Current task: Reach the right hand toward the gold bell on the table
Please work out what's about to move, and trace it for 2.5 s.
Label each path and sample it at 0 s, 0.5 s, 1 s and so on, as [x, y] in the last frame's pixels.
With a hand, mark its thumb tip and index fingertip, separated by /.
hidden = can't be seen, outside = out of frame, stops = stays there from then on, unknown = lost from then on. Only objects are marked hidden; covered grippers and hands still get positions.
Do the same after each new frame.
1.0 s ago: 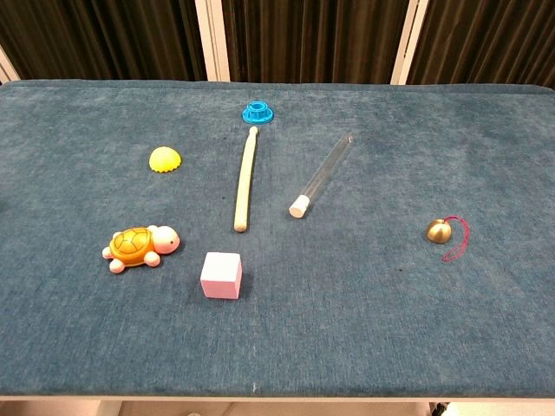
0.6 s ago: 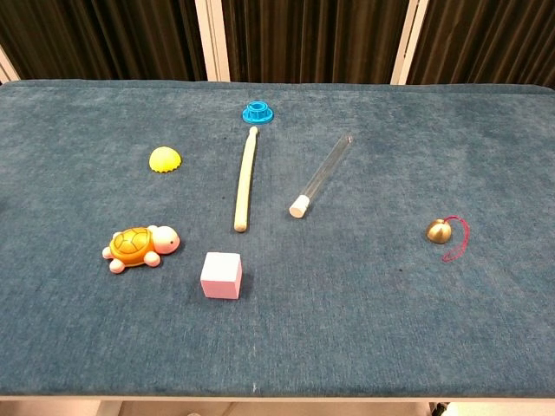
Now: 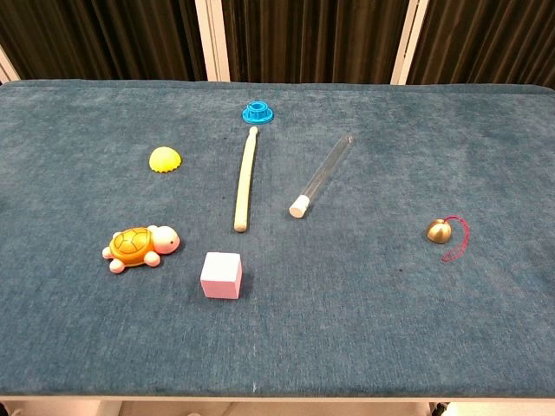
gold bell with red string: [441, 232] [441, 232] [441, 232] [440, 232] [439, 223] [440, 190]
right hand: outside [543, 236]/[504, 182] [485, 245]/[455, 196] [449, 249]/[428, 209] [437, 238]/[427, 212] [437, 204]/[430, 180]

